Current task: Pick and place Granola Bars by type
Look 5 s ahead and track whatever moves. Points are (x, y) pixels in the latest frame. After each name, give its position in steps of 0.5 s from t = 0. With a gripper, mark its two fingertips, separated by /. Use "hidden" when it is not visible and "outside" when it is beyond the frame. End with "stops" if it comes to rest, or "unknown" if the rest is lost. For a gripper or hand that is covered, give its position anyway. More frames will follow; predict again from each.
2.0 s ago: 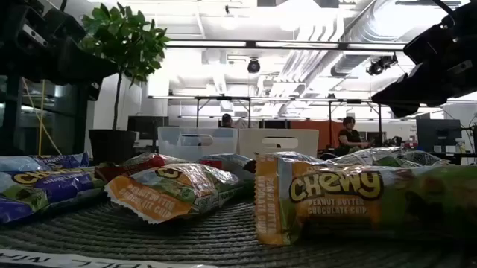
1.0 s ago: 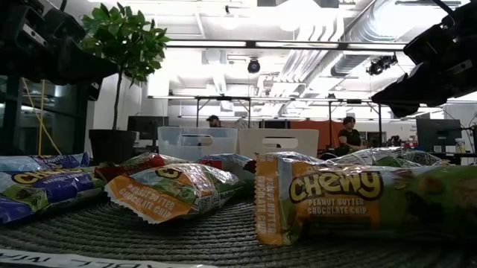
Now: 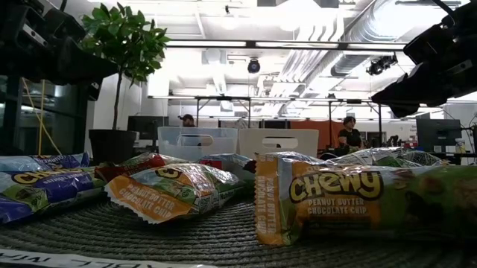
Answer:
robot's right gripper: (373, 100)/(373, 100) (364, 63)/(364, 63) (365, 30)/(365, 30) outside outside (266, 27)/(266, 27) (290, 66)/(289, 66) (342, 126)/(330, 127) (343, 142)/(308, 139) (327, 174)/(290, 163) (332, 197)/(296, 185)

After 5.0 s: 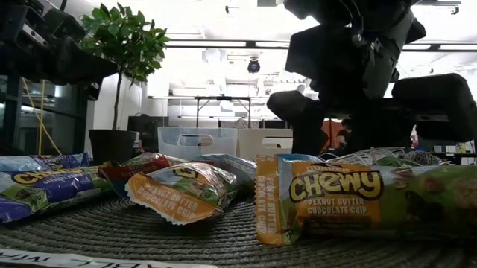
red and blue granola bar: (294, 168) (295, 170) (274, 141) (220, 26) (221, 28) (236, 58) (246, 73) (244, 64) (243, 81) (245, 121) (228, 121)
robot's right gripper: (332, 197)/(296, 185) (327, 195)/(307, 190) (300, 156)/(288, 155) (200, 21)/(201, 27) (197, 8)/(202, 12) (237, 67)/(241, 67) (250, 82)/(253, 82) (247, 72)/(250, 71) (248, 89)/(249, 89) (260, 130)/(261, 130) (236, 128)/(237, 127)

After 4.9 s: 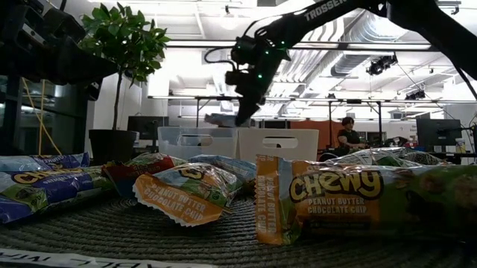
robot's right gripper: (237, 126)/(238, 126) (237, 141)/(239, 141) (245, 144)/(247, 144) (246, 145)/(249, 144) (237, 93)/(241, 94) (234, 35)/(237, 47) outside outside outside/(288, 59) (230, 105)/(242, 113) (213, 116)/(227, 122)

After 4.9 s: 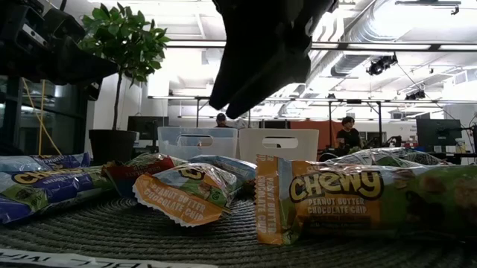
red and blue granola bar: (223, 171) (223, 171) (223, 171) (218, 171) (214, 172) (207, 172) (191, 136) (174, 61) hidden hidden hidden
orange peanut butter granola bar: (187, 193) (187, 193) (187, 193) (183, 194) (180, 194) (173, 196) (162, 198) stops
red and green granola bar: (147, 173) (147, 173) (147, 173) (142, 174) (137, 174) (129, 174) (117, 174) stops
orange peanut butter granola bar: (367, 201) (367, 201) (367, 201) (364, 200) (361, 199) (357, 198) (354, 199) stops
purple granola bar: (48, 192) (48, 192) (48, 192) (45, 192) (42, 192) (38, 191) (31, 191) stops
robot's right gripper: (213, 109)/(227, 116) (211, 141)/(228, 142) (207, 158)/(225, 156) (207, 182)/(226, 179) (206, 189)/(220, 189) (195, 186)/(204, 188) (181, 170)/(187, 173) (149, 72)/(154, 80) outside outside outside

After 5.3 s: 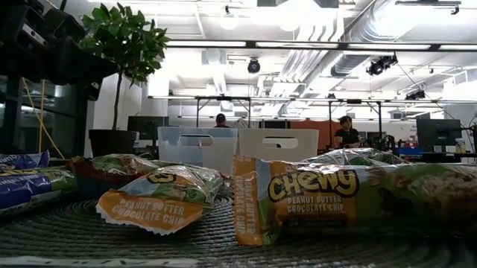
red and blue granola bar: hidden hidden (250, 37) (248, 75) (246, 108) (240, 124) hidden hidden hidden hidden hidden
robot's right gripper: outside outside (243, 29)/(245, 30) (244, 81)/(245, 81) (240, 114)/(241, 114) (241, 133)/(241, 133) (234, 134)/(234, 134) (246, 156)/(247, 157) (249, 160)/(249, 160) (247, 157)/(248, 159) (231, 114)/(233, 117)

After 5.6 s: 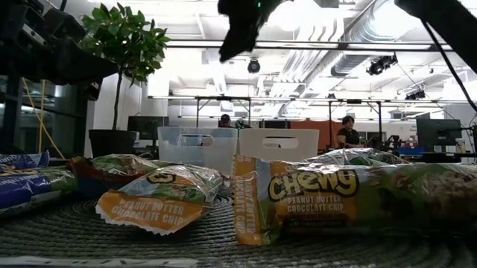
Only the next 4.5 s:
robot's right gripper: (219, 53)/(220, 60) (208, 2)/(211, 17) outside (201, 75)/(210, 88) (190, 121)/(201, 129) (179, 119)/(193, 128) (177, 147)/(191, 150) (171, 164)/(187, 165) (171, 181)/(187, 180) (177, 187)/(190, 183)

